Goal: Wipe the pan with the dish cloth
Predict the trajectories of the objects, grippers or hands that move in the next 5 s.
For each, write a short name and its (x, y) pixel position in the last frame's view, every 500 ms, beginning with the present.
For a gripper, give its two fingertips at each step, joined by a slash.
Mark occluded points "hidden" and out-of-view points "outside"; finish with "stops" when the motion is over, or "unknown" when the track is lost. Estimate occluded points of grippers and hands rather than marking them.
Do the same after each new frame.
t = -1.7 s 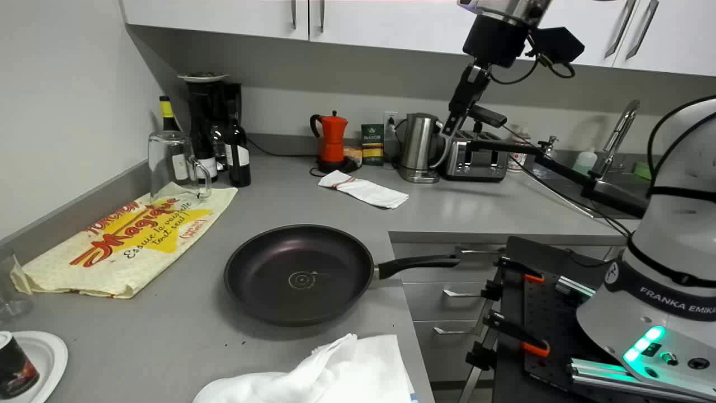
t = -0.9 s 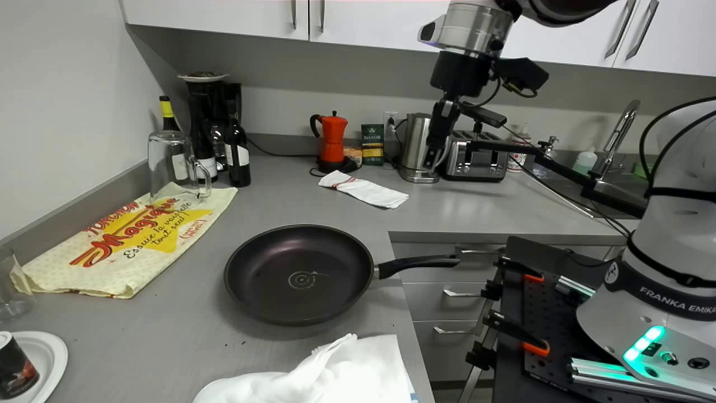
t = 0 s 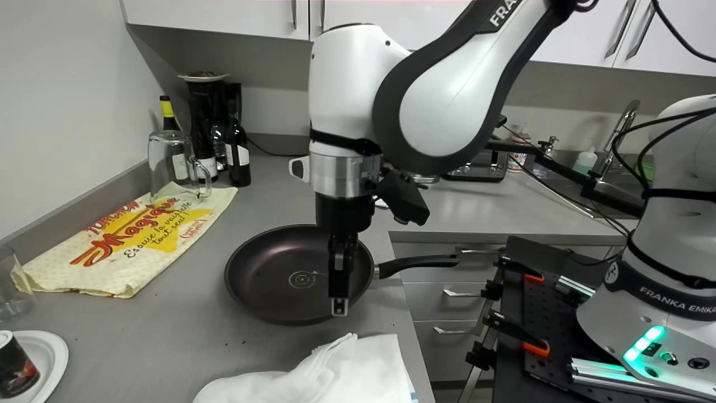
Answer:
white dish cloth with blue stripes: (282, 387) (282, 387) (282, 387) (279, 388) (271, 389) (262, 387) (241, 354) (245, 285) (285, 252) (302, 258) (303, 275)
gripper: (344, 275)/(339, 312) (305, 313)/(296, 358) (293, 347)/(287, 401) (301, 377)/outside (286, 391)/outside (280, 395)/outside (271, 358)/(271, 367) (264, 285)/(262, 292) (300, 258)/(298, 263) (315, 266)/(312, 269) (315, 288)/(312, 291)

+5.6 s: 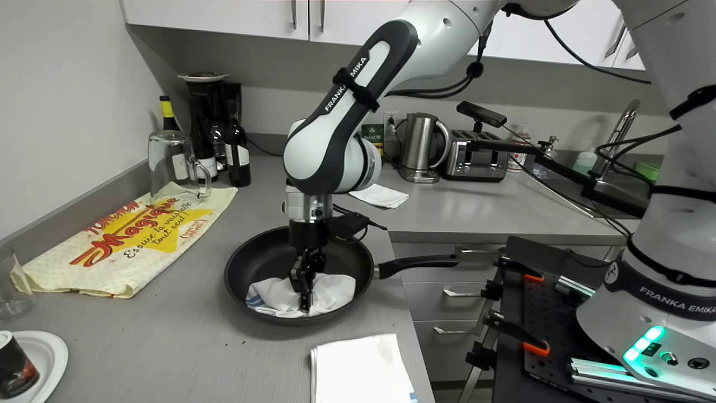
white dish cloth with blue stripes: (302, 296) (298, 296) (294, 296) (293, 285) (296, 266) (302, 240) (296, 225) (286, 206) (286, 219) (276, 288) (265, 356)
black frying pan: (308, 273) (308, 273) (308, 273) (308, 273) (308, 273) (306, 267) (305, 259) stops
gripper: (311, 307)/(307, 310) (301, 308)/(297, 312) (301, 310)/(298, 314) (298, 301)/(295, 305) (309, 273)/(307, 277) (314, 244)/(313, 248) (311, 225)/(311, 230) (302, 201)/(301, 206) (303, 221)/(301, 227) (286, 273)/(283, 281) (292, 356)/(289, 367)

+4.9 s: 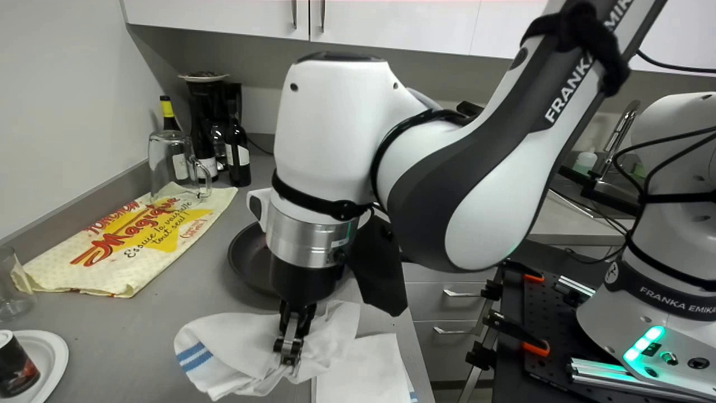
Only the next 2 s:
white dish cloth with blue stripes: (266, 347) (258, 384) (263, 389) stops
gripper: (292, 348)/(289, 359) (277, 385)/(274, 396) (278, 394)/outside (264, 367)/outside (321, 288)/(334, 350)

